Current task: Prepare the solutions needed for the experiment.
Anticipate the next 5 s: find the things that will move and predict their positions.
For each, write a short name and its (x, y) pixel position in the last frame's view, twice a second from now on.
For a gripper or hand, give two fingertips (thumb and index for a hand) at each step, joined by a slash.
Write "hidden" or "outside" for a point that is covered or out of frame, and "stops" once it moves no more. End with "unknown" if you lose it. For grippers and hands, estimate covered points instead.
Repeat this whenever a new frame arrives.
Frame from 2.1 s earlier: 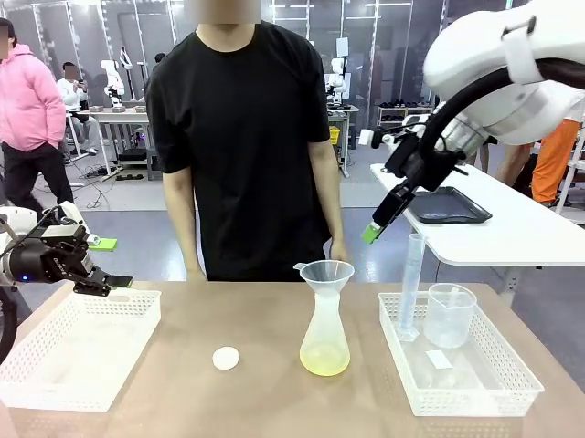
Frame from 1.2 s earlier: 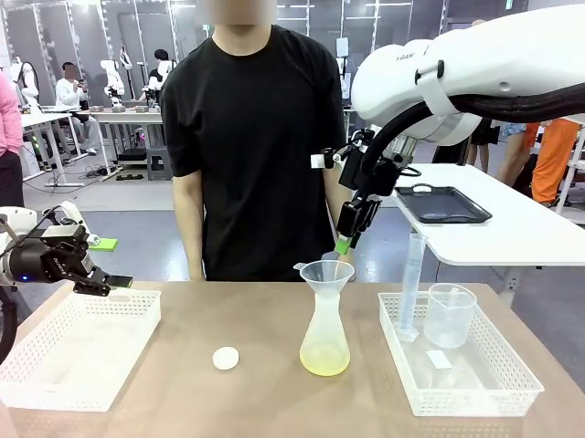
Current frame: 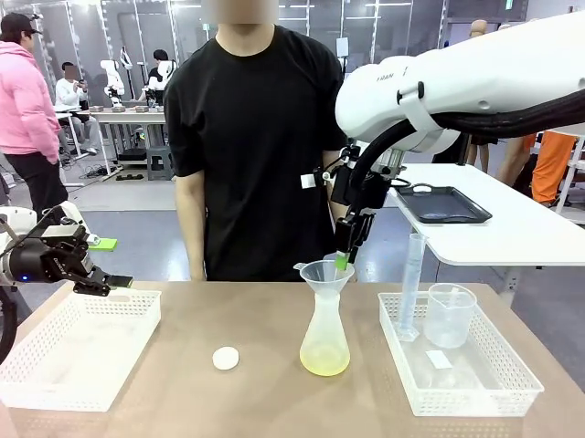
clear plastic funnel: (325, 279) (325, 279) (326, 280) (327, 281) (327, 278) (330, 268) (334, 251) (343, 238) (362, 235) (412, 262) (452, 304)
hand on the right: (338, 273)/(346, 281) (338, 273)/(345, 281) (337, 273)/(345, 281) (337, 273)/(345, 281) (337, 273)/(344, 281) (336, 274)/(344, 282) (336, 276)/(344, 283) (335, 278)/(343, 284) (335, 279)/(343, 284) (319, 284)/(333, 293) (312, 299)/(336, 316)
robot's right gripper: (348, 263)/(339, 268) (343, 271)/(334, 277) (339, 276)/(336, 278) (337, 277)/(336, 277) (337, 276)/(336, 276) (340, 265)/(339, 265) (346, 246)/(345, 246) (346, 233)/(345, 233) (373, 230)/(372, 230) (435, 255)/(434, 255) (461, 297)/(460, 297)

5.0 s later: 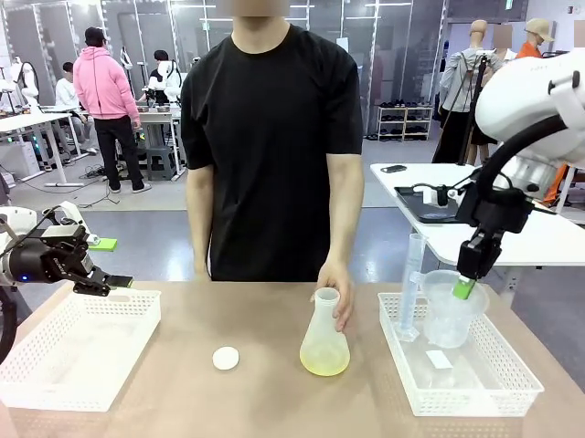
clear plastic funnel: (452, 304) (447, 320) (450, 337) (472, 366) (475, 362) stops
conical flask with yellow liquid: (324, 335) (303, 310) (303, 301) (300, 291) (306, 283) (296, 272) (293, 271) (291, 273) (291, 274) (292, 276) (284, 297)
white screw cap: (226, 358) (226, 358) (226, 358) (231, 349) (256, 303) (287, 242) (292, 232) (290, 234) (289, 236) (288, 237) (279, 256)
hand on the left: (211, 292)/(205, 304) (213, 290)/(207, 302) (217, 286)/(210, 297) (235, 274)/(224, 284) (262, 287)/(250, 315) (281, 239)/(287, 239) (282, 231)/(293, 224) (279, 232)/(291, 224) (277, 234)/(291, 225) (277, 236)/(292, 227) (279, 249)/(274, 265)
hand on the right: (312, 299)/(336, 316) (299, 270)/(311, 286) (303, 258)/(302, 280) (301, 249)/(302, 269) (304, 239)/(309, 256) (301, 228)/(297, 247) (298, 227)/(293, 247) (296, 228)/(291, 249) (295, 229)/(289, 250) (295, 230)/(289, 251) (291, 249)/(312, 264)
robot's right gripper: (461, 297)/(460, 297) (459, 316)/(458, 316) (462, 327)/(455, 328) (465, 329)/(451, 331) (468, 328)/(449, 330) (468, 328)/(449, 330) (468, 327)/(449, 329) (468, 305)/(449, 299) (459, 283)/(452, 261) (448, 281)/(448, 245) (440, 273)/(442, 230)

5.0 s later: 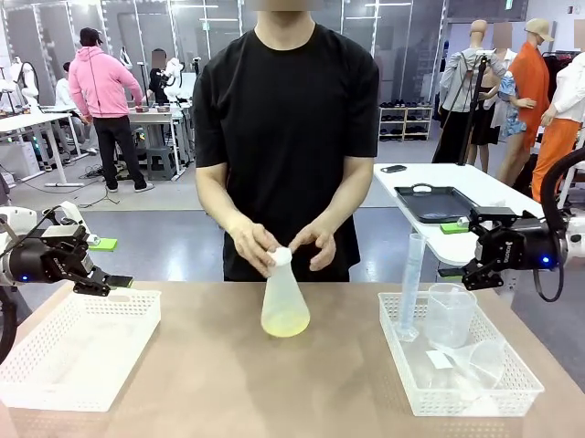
clear plastic funnel: (475, 362) (475, 362) (475, 362) (475, 362) (475, 362) (475, 362) (475, 362) (473, 361) (468, 360) (433, 283) (430, 209)
conical flask with yellow liquid: (284, 297) (265, 335) (261, 343) stops
white screw cap: (279, 256) (264, 294) (259, 303) stops
white perforated basket with label: (458, 354) (458, 354) (458, 354) (458, 354) (458, 354) (458, 354) (458, 354) (456, 353) (452, 350) (425, 276) (418, 206)
clear graduated cylinder: (410, 288) (410, 288) (410, 288) (410, 288) (410, 288) (410, 288) (410, 288) (410, 287) (409, 285) (402, 227) (397, 174)
clear plastic beaker: (450, 316) (450, 316) (450, 316) (450, 316) (450, 316) (450, 316) (450, 316) (449, 315) (448, 313) (429, 249) (420, 191)
hand on the left: (279, 249)/(274, 265) (268, 284)/(259, 290) (249, 268)/(249, 264) (220, 262)/(216, 271) (197, 284)/(192, 296) (220, 282)/(216, 295) (298, 275)/(296, 285) (382, 308)/(386, 323) (448, 368)/(462, 392) (409, 272)/(418, 287) (421, 209)/(428, 214)
hand on the right: (291, 249)/(312, 264) (336, 254)/(341, 261) (340, 268)/(342, 275) (334, 271)/(334, 278) (332, 270)/(331, 277) (336, 269)/(337, 276) (361, 259)/(356, 265) (384, 266)/(384, 271) (399, 286)/(416, 291) (390, 233)/(408, 243) (388, 179)/(401, 186)
robot's left gripper: (117, 247)/(131, 280) (117, 247)/(131, 280) (117, 247)/(131, 280) (117, 247)/(131, 280) (117, 247)/(131, 280) (137, 239)/(151, 266) (184, 241)/(196, 263) (198, 246)/(208, 266) (198, 245)/(209, 262) (219, 247)/(235, 246) (222, 251)/(239, 247)

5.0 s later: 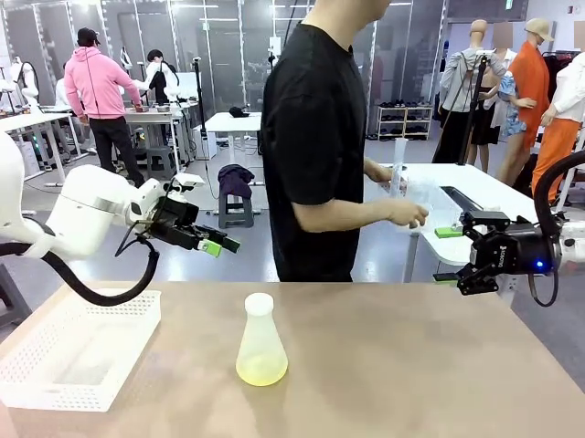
clear plastic funnel: (430, 209) (443, 196) (450, 197) (451, 198) stops
white perforated basket with label: (418, 206) (432, 193) (439, 195) (441, 196) stops
clear graduated cylinder: (397, 174) (411, 168) (421, 171) stops
clear plastic beaker: (420, 191) (433, 182) (441, 185) stops
hand on the left: (421, 209)/(428, 214) (437, 193)/(443, 200) (444, 194)/(450, 202) (446, 196)/(452, 203) (447, 196)/(453, 203) (448, 196)/(455, 203) (450, 196)/(457, 203) (453, 196)/(459, 203) stops
hand on the right: (388, 179)/(401, 186) (407, 170)/(419, 178) (417, 173)/(429, 180) (418, 176)/(430, 182) stops
robot's left gripper: (222, 251)/(239, 247) (223, 251)/(241, 245) (235, 273)/(260, 254) (235, 274)/(262, 255) (240, 285)/(268, 267) (235, 297)/(268, 279) (234, 302)/(268, 284) (239, 311)/(275, 294) stops

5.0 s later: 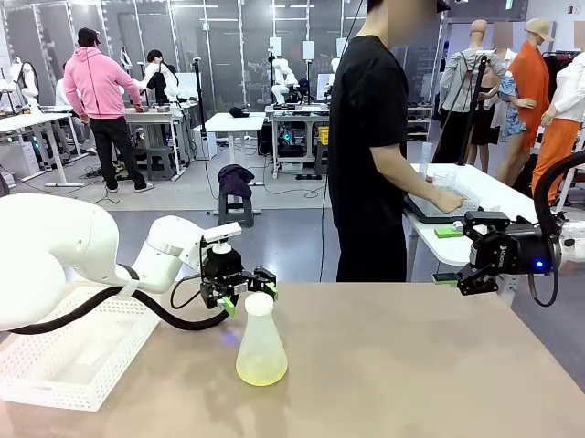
conical flask with yellow liquid: (261, 343) (261, 343) (261, 343) (261, 343) (261, 343) (261, 342) (261, 342) (259, 339) (248, 326) (218, 290) (150, 266)
white screw cap: (259, 304) (259, 304) (259, 304) (259, 304) (259, 303) (260, 302) (261, 301) (255, 298) (244, 286) (208, 252) (133, 229)
robot's left gripper: (237, 312)/(276, 297) (242, 317)/(282, 302) (249, 324)/(289, 309) (253, 328)/(293, 314) (253, 331)/(293, 317) (261, 331)/(287, 322) (273, 329)/(277, 327) (269, 326)/(273, 324) (257, 316)/(267, 312) (223, 277)/(233, 272) (151, 254)/(160, 247)

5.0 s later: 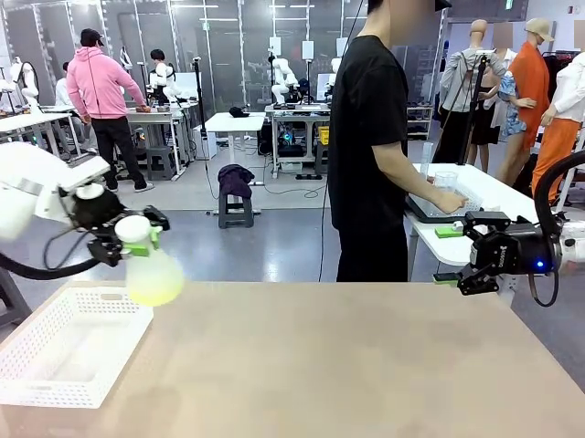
conical flask with yellow liquid: (150, 266) (82, 277) (69, 304) (67, 322) (72, 328) (80, 331) stops
white screw cap: (133, 229) (63, 240) (49, 266) (47, 284) (55, 289) (65, 294) stops
robot's left gripper: (151, 254)/(160, 247) (95, 258)/(103, 250) (69, 281)/(76, 274) (73, 299)/(80, 292) (80, 305)/(87, 298) (88, 309)/(95, 303) (79, 317)/(99, 297) (68, 320)/(95, 294) (68, 320)/(95, 294) (68, 320)/(96, 294) (37, 323)/(65, 298)

